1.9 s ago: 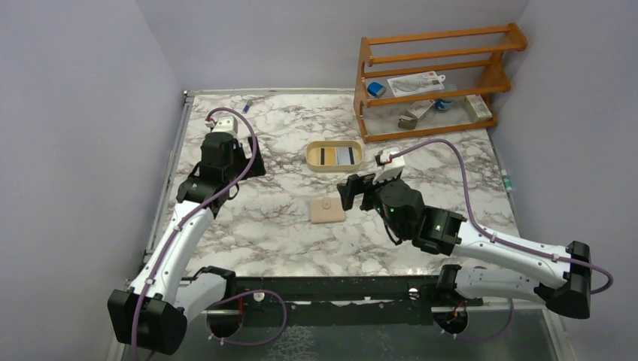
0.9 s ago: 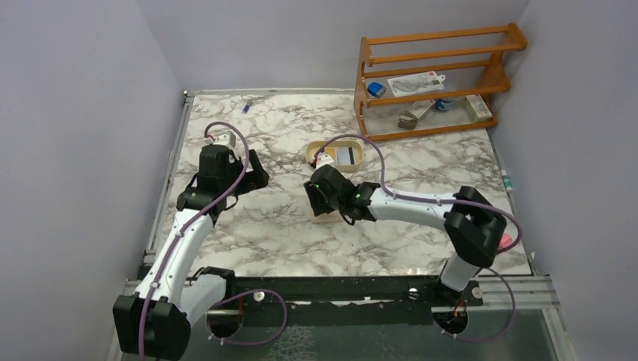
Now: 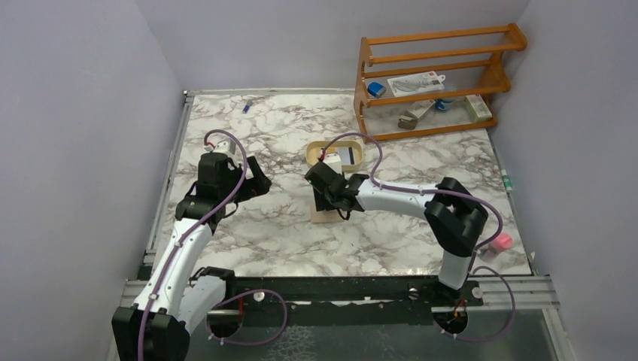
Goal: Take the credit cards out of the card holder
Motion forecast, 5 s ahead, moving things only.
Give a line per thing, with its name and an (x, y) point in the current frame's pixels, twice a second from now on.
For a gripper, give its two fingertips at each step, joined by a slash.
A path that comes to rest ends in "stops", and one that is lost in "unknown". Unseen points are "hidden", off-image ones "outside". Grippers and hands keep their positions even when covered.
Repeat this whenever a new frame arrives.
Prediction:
tan card holder: (327, 209) (325, 209) (325, 209) (320, 198) (323, 199) (323, 200) (320, 200) (321, 200) (331, 194) (342, 183) (335, 183)
left gripper: (254, 157)/(271, 185) (254, 157)/(271, 185) (257, 164)/(278, 191) (274, 181)/(299, 203) (289, 180)/(309, 198) (300, 191)/(315, 205) (308, 202)/(319, 216) (307, 192)/(309, 206) (316, 190)/(317, 196) (327, 177)/(330, 182) (320, 170)/(323, 175)
right gripper: (313, 193)/(318, 210) (314, 195)/(319, 210) (322, 197)/(325, 206) (321, 187)/(324, 194) (321, 184)/(325, 190) (319, 184)/(324, 190) (316, 185)/(321, 191) (314, 186)/(320, 192) (314, 180)/(330, 190) (376, 161)/(356, 179) (369, 153)/(355, 179)

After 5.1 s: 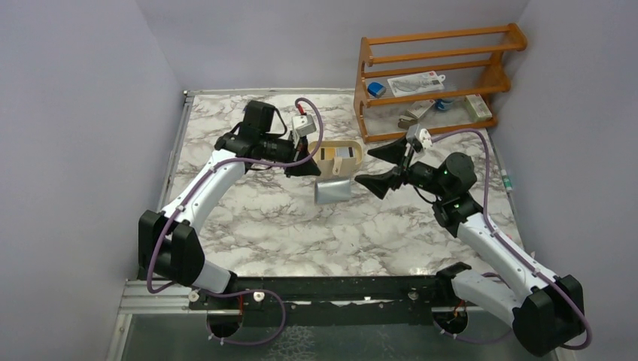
tan card holder: (334, 183) (335, 195) (335, 172) (332, 177) (333, 181) (335, 184) (340, 191) (347, 197) (344, 197) (340, 200) (334, 198)
left gripper: (319, 169)/(321, 174) (319, 186)/(321, 190) (315, 171)/(316, 174) (313, 176)/(314, 179) (311, 175)/(315, 180) (309, 171)/(317, 180) (306, 169)/(318, 180) (310, 196)/(321, 205) (315, 201)/(329, 209) (311, 195)/(325, 201) (316, 194)/(320, 203)
right gripper: (368, 152)/(355, 179) (364, 161)/(352, 183) (358, 174)/(350, 196) (353, 173)/(347, 196) (352, 181)/(347, 199) (351, 191)/(349, 202) (354, 203)/(353, 207) (362, 201)/(360, 207) (356, 198)/(353, 203) (347, 200)/(345, 205) (338, 202)/(337, 206)

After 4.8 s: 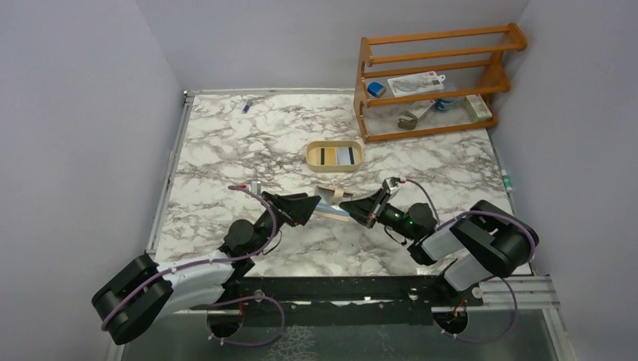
tan card holder: (336, 202) (331, 193) (327, 191) (323, 192) (324, 189) (322, 187) (320, 186) (318, 186) (317, 188) (316, 191) (313, 192)
left gripper: (308, 194)/(321, 198) (325, 194)/(319, 207) (316, 180)/(309, 200) (324, 173)/(313, 194) (318, 178)/(312, 200) (313, 169)/(310, 193) (317, 158)/(315, 183) (319, 154)/(317, 180) stops
right gripper: (341, 202)/(340, 206) (335, 201)/(334, 204) (333, 203)/(332, 206) (329, 204)/(328, 207) (327, 200)/(326, 203) (325, 197)/(324, 201) (323, 197)/(322, 200) (322, 197)/(321, 200) (320, 198)/(319, 202) (318, 199)/(317, 203) (315, 201)/(314, 205)

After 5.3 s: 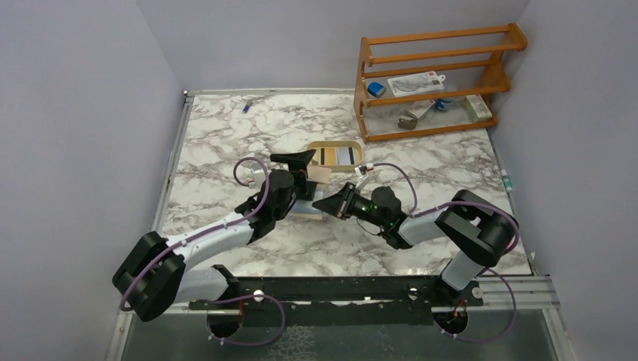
tan card holder: (311, 193) (304, 196) (303, 198) (306, 196) (314, 195) (323, 193) (311, 203) (314, 220) (316, 225) stops
left gripper: (316, 150)/(316, 184) (310, 153)/(310, 187) (307, 159)/(308, 192) (305, 166)/(307, 195) (301, 167)/(299, 195) (286, 162)/(274, 184) (299, 181)/(288, 195) (299, 176)/(290, 186) (297, 177)/(292, 183) (297, 189)/(294, 195) (305, 196)/(299, 203)
right gripper: (313, 202)/(312, 206) (310, 205)/(309, 209) (310, 208)/(309, 211) (312, 207)/(311, 210) (317, 205)/(316, 208) (330, 203)/(329, 207) (323, 211)/(322, 215) (330, 226)/(330, 230) (331, 229)/(331, 233) stops

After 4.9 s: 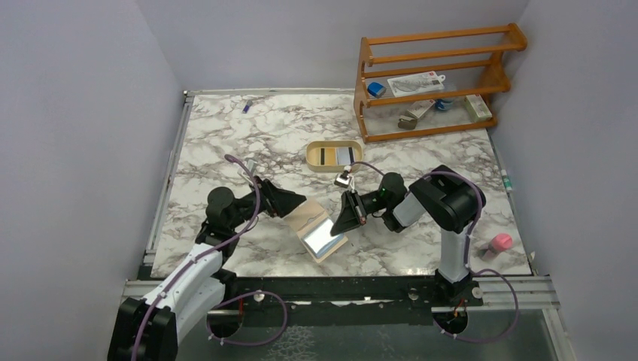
tan card holder: (316, 228) (317, 230) (317, 230) (317, 231) (317, 231) (307, 226) (286, 214) (279, 211) stops
left gripper: (306, 197)/(300, 203) (299, 190)/(292, 201) (303, 199)/(297, 207) (300, 200)/(295, 206) (300, 196)/(296, 202) (296, 192)/(292, 198) (284, 186)/(281, 192) (265, 188)/(265, 195) (256, 208)/(257, 214) (252, 211)/(254, 217) (252, 213)/(253, 219)
right gripper: (331, 231)/(331, 235) (331, 231)/(332, 235) (332, 232)/(332, 236) (332, 232)/(332, 237) (332, 233)/(333, 237) (331, 230)/(332, 234) (328, 221)/(328, 225) (319, 209)/(319, 213) (285, 194)/(286, 198) (265, 203)/(276, 209) (262, 207)/(279, 212)

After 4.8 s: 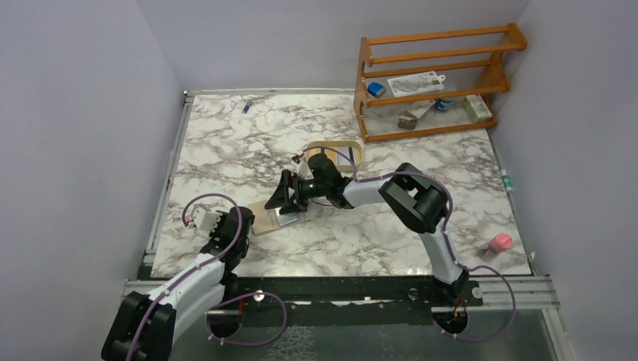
tan card holder: (277, 214) (277, 215) (275, 214) (272, 216) (269, 216) (266, 218) (263, 218) (260, 217) (258, 216) (258, 213) (265, 211)
left gripper: (252, 212)/(254, 218) (251, 213)/(252, 219) (245, 204)/(248, 213) (245, 206)/(248, 214) (245, 207)/(248, 215) (245, 199)/(248, 207) (245, 192)/(247, 200) stops
right gripper: (265, 207)/(280, 213) (256, 206)/(276, 210) (255, 205)/(273, 215) (252, 204)/(265, 216) (250, 204)/(263, 215) (249, 206)/(262, 218) (247, 206)/(260, 220) (246, 204)/(257, 219) (246, 203)/(255, 217) (247, 199)/(256, 214) (253, 197)/(264, 212)

